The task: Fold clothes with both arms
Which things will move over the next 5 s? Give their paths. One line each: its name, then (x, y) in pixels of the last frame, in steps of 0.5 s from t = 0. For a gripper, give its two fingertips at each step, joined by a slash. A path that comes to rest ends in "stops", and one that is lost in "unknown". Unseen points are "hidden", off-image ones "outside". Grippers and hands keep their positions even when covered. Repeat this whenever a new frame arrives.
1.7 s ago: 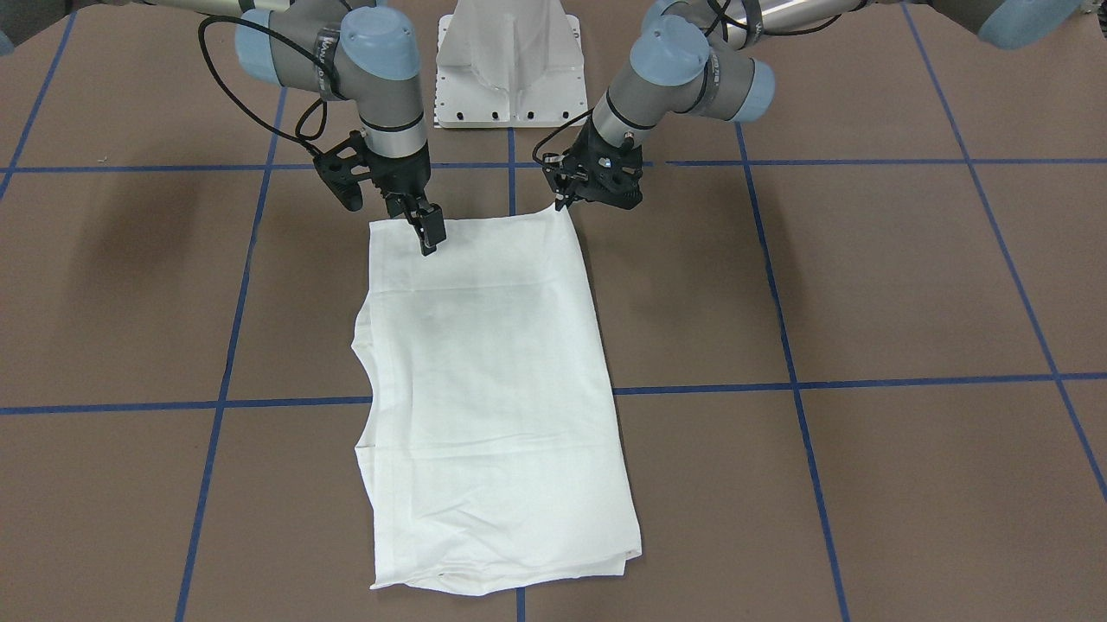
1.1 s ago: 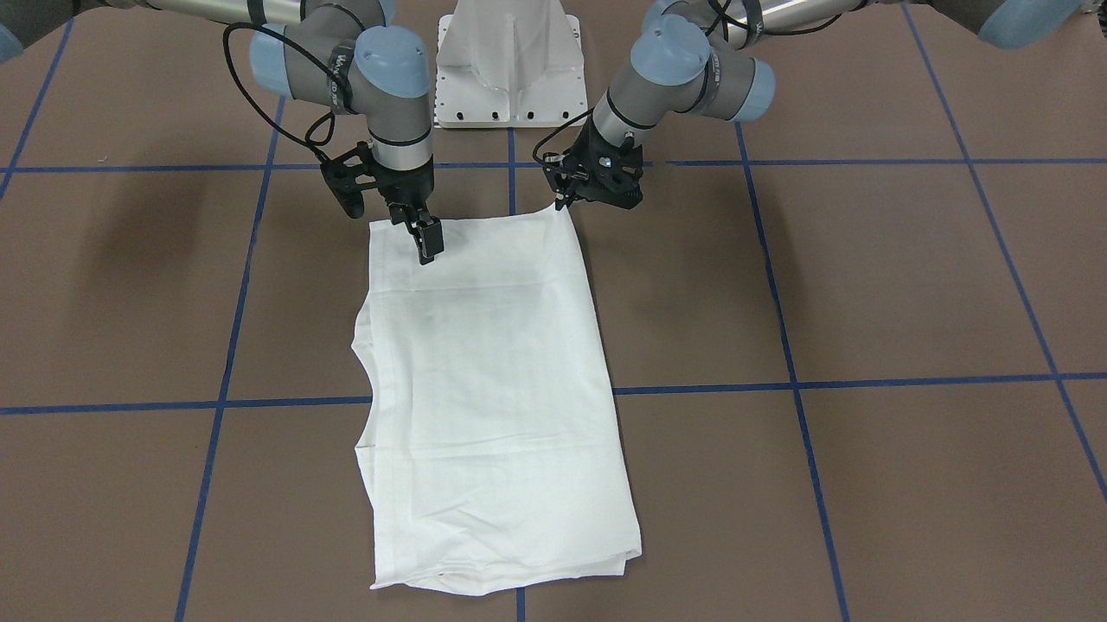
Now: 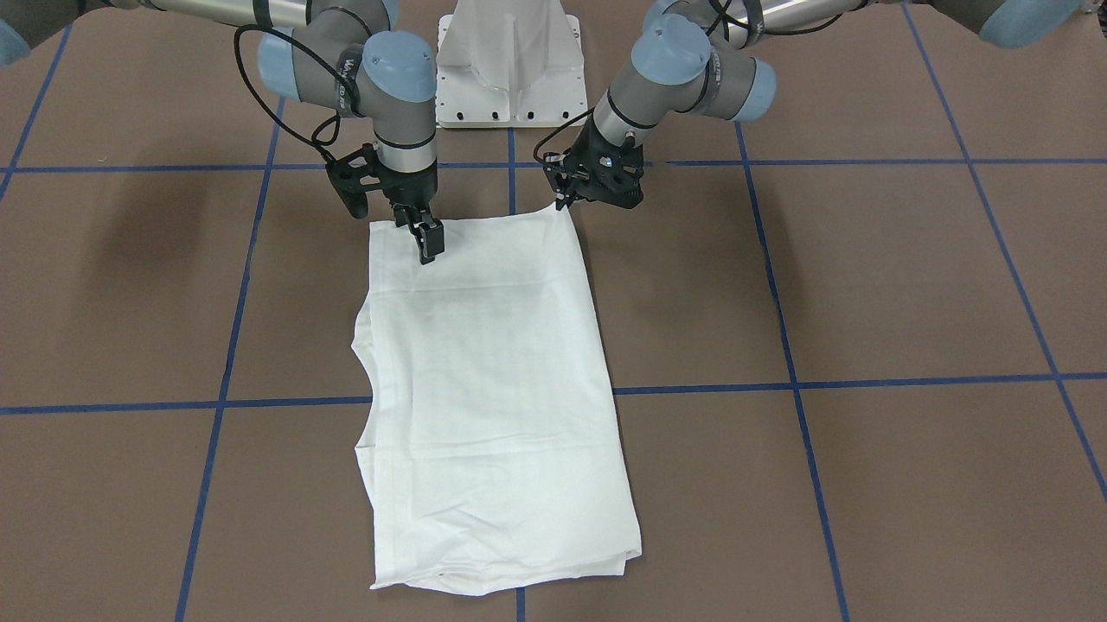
white shirt: (490, 408) (490, 407) (490, 407) (490, 406) (477, 305) (468, 233) (470, 267) (470, 295) (473, 306) (476, 311) (479, 316)
robot's left gripper: (561, 210)/(560, 210) (560, 210)/(560, 210) (560, 210)/(560, 210) (556, 203)/(556, 202) (549, 143)/(548, 143) (562, 66)/(560, 65) (564, 182)/(563, 182) (577, 284)/(576, 284) (592, 348)/(591, 348) (596, 356)/(592, 355) (616, 345)/(569, 334)
robot's right gripper: (426, 261)/(402, 226) (427, 262)/(408, 232) (422, 251)/(420, 248) (424, 246)/(422, 242) (414, 169)/(412, 166) (399, 91)/(396, 88) (410, 180)/(406, 177) (394, 262)/(390, 259) (412, 334)/(408, 331) (428, 357)/(413, 346) (426, 362)/(376, 331)

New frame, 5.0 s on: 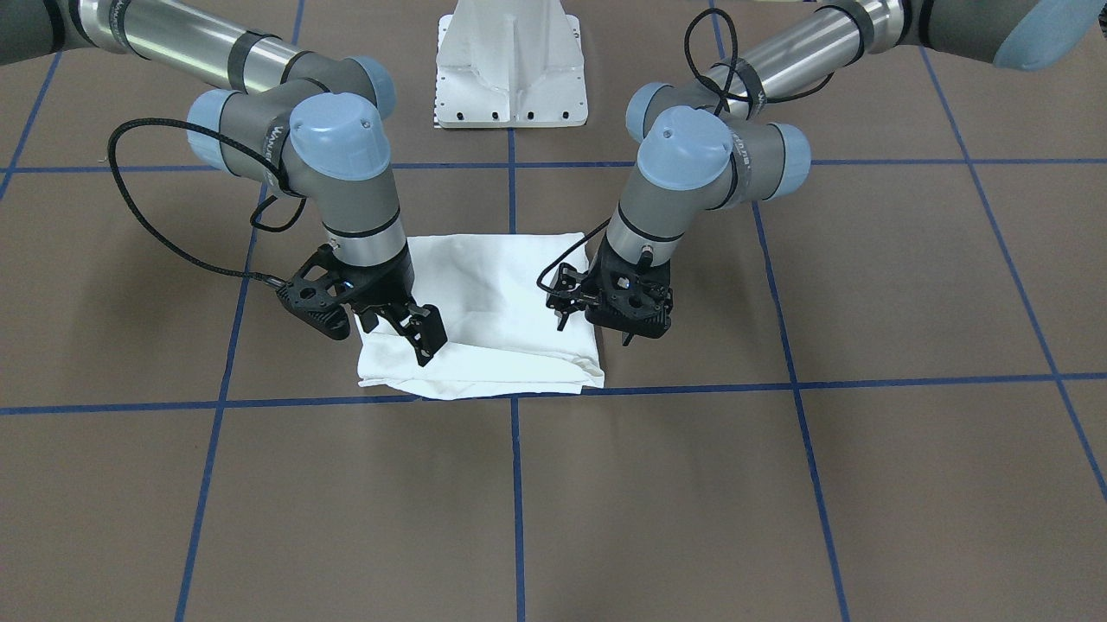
robot's left gripper: (617, 344)/(568, 332) (616, 322)/(558, 307) (630, 351)/(571, 341) (643, 403)/(581, 398) (700, 464)/(631, 454) (716, 469)/(647, 452) (717, 468)/(648, 450) (717, 466)/(648, 448) (771, 451)/(703, 423) (994, 432)/(917, 392) outside/(1099, 310)
robot's right gripper: (425, 360)/(374, 330) (419, 320)/(366, 297) (422, 315)/(368, 292) (423, 315)/(369, 293) (441, 332)/(387, 310) (455, 377)/(396, 358) (457, 404)/(395, 389) (420, 438)/(352, 425) (254, 468)/(173, 467) outside outside

